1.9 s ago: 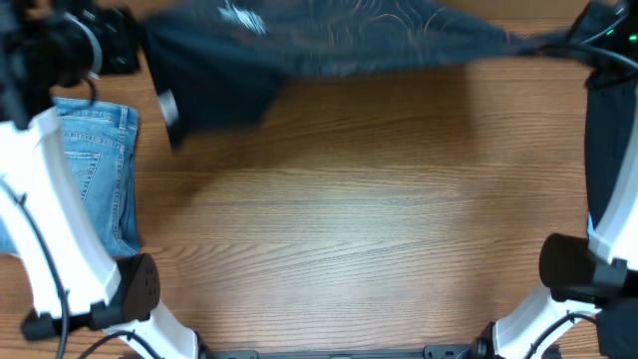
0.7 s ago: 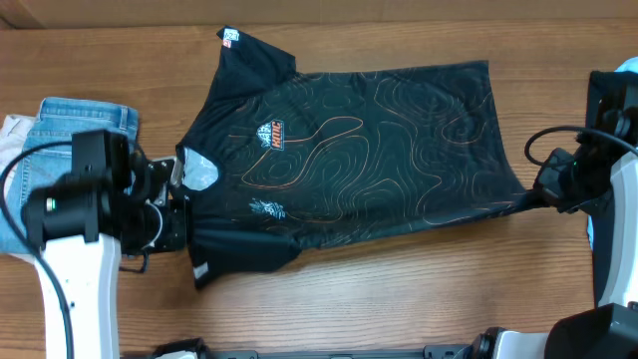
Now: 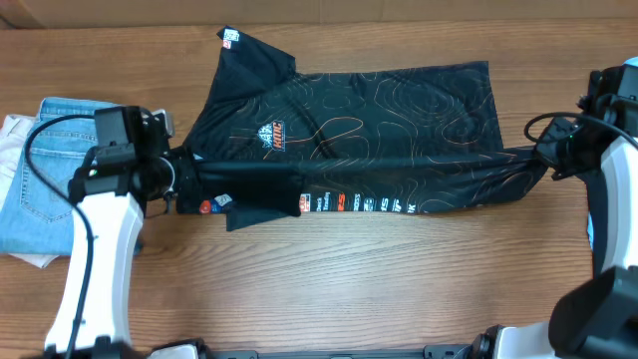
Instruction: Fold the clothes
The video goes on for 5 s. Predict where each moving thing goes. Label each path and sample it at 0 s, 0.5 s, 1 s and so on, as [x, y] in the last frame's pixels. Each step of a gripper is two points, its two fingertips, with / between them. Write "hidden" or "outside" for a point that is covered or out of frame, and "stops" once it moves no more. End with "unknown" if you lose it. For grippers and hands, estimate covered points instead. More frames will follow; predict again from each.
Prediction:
robot's left gripper: [192, 169]/[192, 169] [200, 151]/[201, 150] [202, 149]/[205, 148] [217, 148]/[228, 145] [239, 151]/[251, 147] [242, 149]/[255, 146] [249, 146]/[251, 146] [240, 137]/[240, 137] [218, 123]/[218, 123] [209, 122]/[218, 118] [215, 170]/[225, 165]
robot's right gripper: [545, 158]/[546, 158] [536, 149]/[536, 149] [530, 137]/[530, 137] [525, 143]/[525, 143] [525, 144]/[525, 144] [524, 145]/[525, 145] [524, 146]/[524, 146] [524, 146]/[524, 146] [525, 143]/[525, 143] [521, 136]/[530, 141] [511, 150]/[537, 163]

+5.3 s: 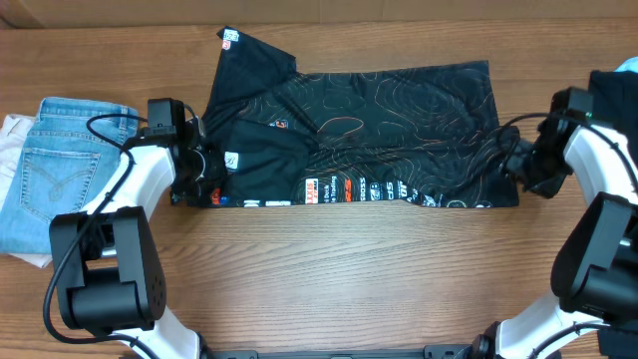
black patterned jersey: [349, 137] [349, 137] [349, 138] [348, 144] [349, 161] [351, 177] stops
robot's left gripper: [214, 176]/[225, 170] [211, 189]/[223, 184] [208, 194]/[221, 189] [207, 199]/[219, 193] [202, 224]/[209, 221] [196, 240]/[199, 238] [184, 193]/[213, 182] [191, 113]/[222, 103] [213, 118]/[239, 106] [237, 111]/[246, 107] [239, 112]/[239, 112]
robot's right gripper: [501, 176]/[527, 190] [496, 186]/[511, 195] [495, 193]/[518, 206] [505, 200]/[507, 201] [520, 227]/[520, 227] [524, 238]/[524, 238] [528, 186]/[552, 206] [517, 164]/[542, 183] [513, 163]/[539, 181] [517, 160]/[537, 175] [509, 118]/[533, 130]

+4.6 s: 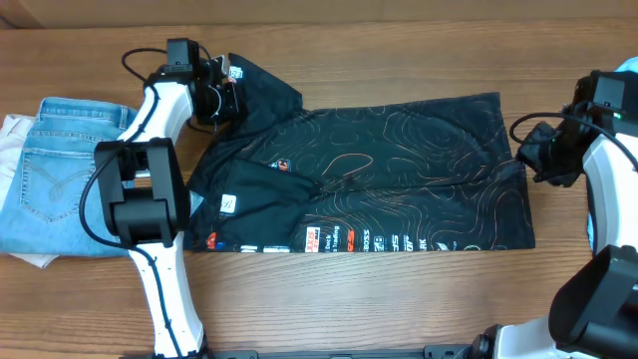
black patterned jersey: [352, 177] [352, 177] [352, 177] [352, 177] [352, 177] [352, 177] [352, 177] [352, 177] [355, 177] [358, 190] [360, 205]
robot's left gripper: [241, 111]/[245, 109] [238, 114]/[239, 114] [233, 107]/[233, 107] [232, 110]/[232, 110] [231, 112]/[231, 111] [231, 112]/[232, 111] [231, 112]/[231, 111] [231, 112]/[231, 112] [228, 100]/[229, 99] [224, 128]/[225, 128] [222, 165]/[222, 165]
robot's right gripper: [520, 157]/[536, 167] [504, 100]/[532, 112] [487, 90]/[515, 100] [475, 94]/[498, 101] [483, 96]/[499, 102] [488, 95]/[505, 101] [481, 92]/[498, 98] [495, 99]/[495, 99] [503, 111]/[503, 111] [515, 127]/[516, 127] [522, 172]/[523, 172]

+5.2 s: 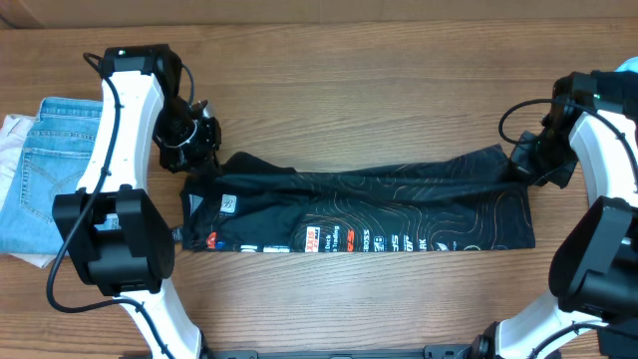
robot's left gripper: [219, 174]/[219, 174] [229, 215]/[229, 215] [211, 221]/[226, 219] [238, 177]/[257, 172] [248, 170]/[266, 160] [247, 167]/[262, 159] [256, 168]/[261, 165] [259, 170]/[259, 170] [282, 177]/[282, 177] [292, 183]/[303, 183] [285, 184]/[298, 184]
robot's right gripper: [523, 181]/[523, 181] [524, 197]/[524, 197] [524, 200]/[530, 203] [521, 198]/[532, 203] [519, 197]/[530, 202] [519, 197]/[530, 202] [519, 197]/[530, 202] [519, 196]/[530, 201] [519, 196]/[530, 201] [519, 196]/[530, 201] [511, 194]/[540, 208]

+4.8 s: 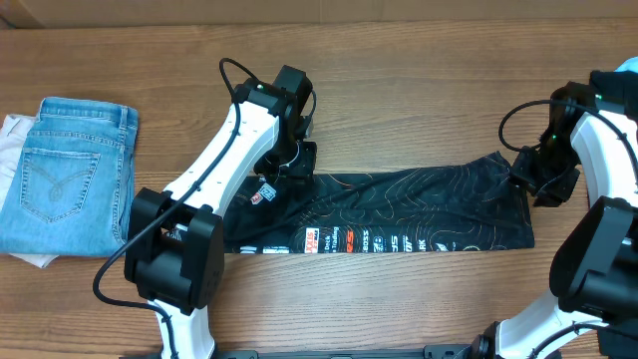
black patterned jersey: [361, 210] [361, 210] [361, 210] [361, 210] [361, 210] [361, 210] [361, 210] [361, 210] [353, 211] [346, 211] [328, 213]
robot's left gripper: [290, 182]/[304, 183] [281, 179]/[286, 178] [299, 201]/[301, 200] [303, 205]/[309, 205] [280, 171]/[290, 170] [276, 171]/[286, 170] [275, 172]/[286, 170] [275, 172]/[286, 170] [263, 176]/[272, 174] [234, 173]/[243, 170] [234, 175]/[244, 172]
robot's right gripper: [512, 194]/[536, 205] [518, 198]/[547, 213] [517, 198]/[546, 214] [516, 198]/[549, 215] [519, 194]/[553, 218] [503, 189]/[535, 208] [498, 184]/[525, 198] [503, 191]/[509, 195] [507, 196]/[507, 196] [489, 175]/[489, 175] [395, 183]/[396, 183]

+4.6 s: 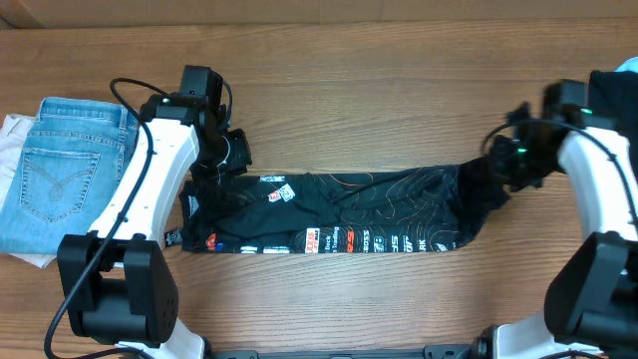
black patterned jersey: [343, 211] [326, 213] [309, 214] stops
robot's left gripper: [234, 173]/[244, 170] [234, 175]/[244, 172] [234, 176]/[244, 172] [233, 182]/[244, 178] [223, 189]/[236, 186] stops
robot's right gripper: [478, 175]/[478, 175] [386, 183]/[387, 183] [340, 201]/[348, 199] [354, 192]/[368, 189] [364, 191]/[382, 188] [328, 209]/[352, 196] [331, 207]/[333, 206] [324, 226]/[332, 222] [351, 203]/[365, 197] [365, 212]/[386, 205] [356, 220]/[360, 218]

